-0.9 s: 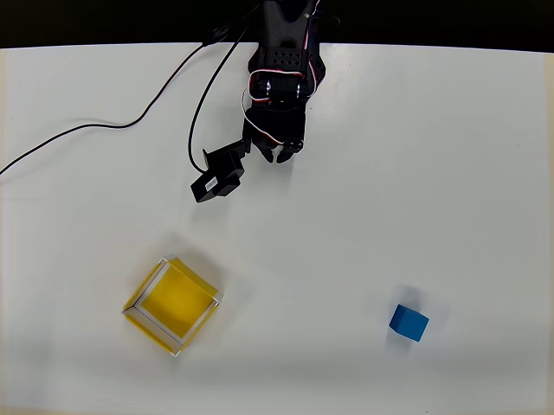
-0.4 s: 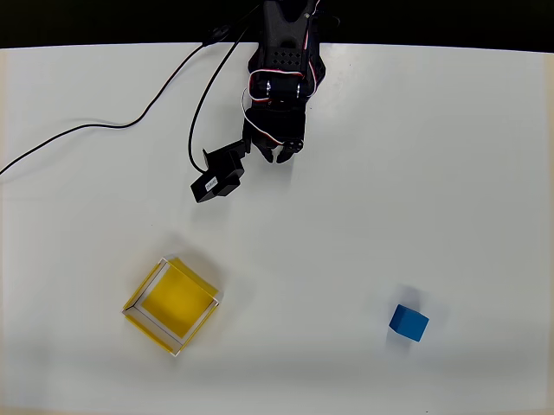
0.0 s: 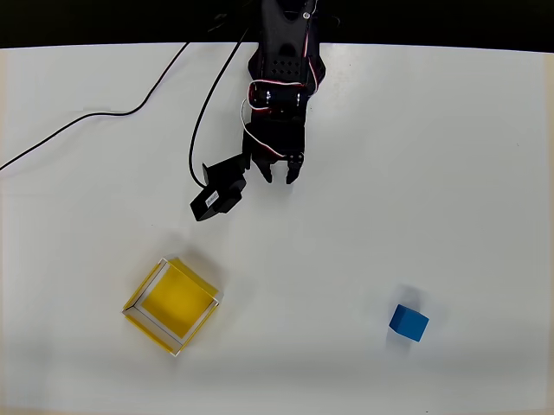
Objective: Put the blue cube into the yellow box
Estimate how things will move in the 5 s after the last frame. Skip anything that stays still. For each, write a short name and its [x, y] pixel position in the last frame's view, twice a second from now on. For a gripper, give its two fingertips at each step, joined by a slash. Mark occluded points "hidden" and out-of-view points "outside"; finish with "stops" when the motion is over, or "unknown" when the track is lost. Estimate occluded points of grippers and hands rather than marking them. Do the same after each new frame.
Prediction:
blue cube: [409, 322] [409, 322] [409, 322] [409, 322] [409, 322] [409, 322] [405, 326] [399, 331] [383, 339] [331, 352] [238, 354]
gripper: [271, 181]/[282, 182] [299, 237]/[345, 235] [319, 298]/[371, 287] [357, 325]/[408, 308] [371, 331]/[419, 311] [383, 338]/[428, 318] [389, 343]/[424, 327] [390, 343]/[413, 332] [373, 350]/[393, 341] [325, 360]/[347, 354] [222, 367]/[249, 370]

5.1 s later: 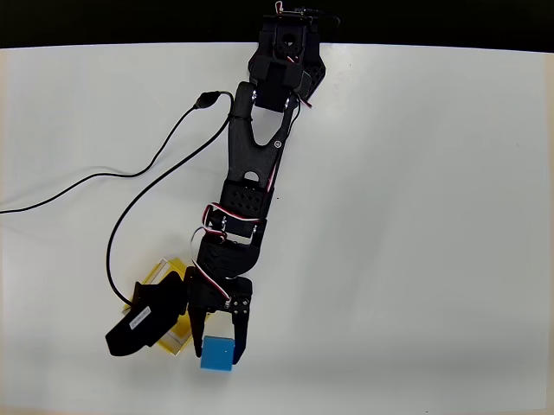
blue cube: [217, 354] [190, 338] [163, 321] [174, 306] [186, 297] stops
gripper: [197, 359]/[223, 365] [112, 315]/[134, 330] [140, 320]/[161, 332] [152, 307]/[172, 320] [148, 301]/[175, 320] [198, 308]/[215, 314] [291, 228]/[293, 228] [287, 183]/[287, 183] [276, 167]/[276, 167] [274, 161]/[274, 161] [274, 161]/[274, 161]

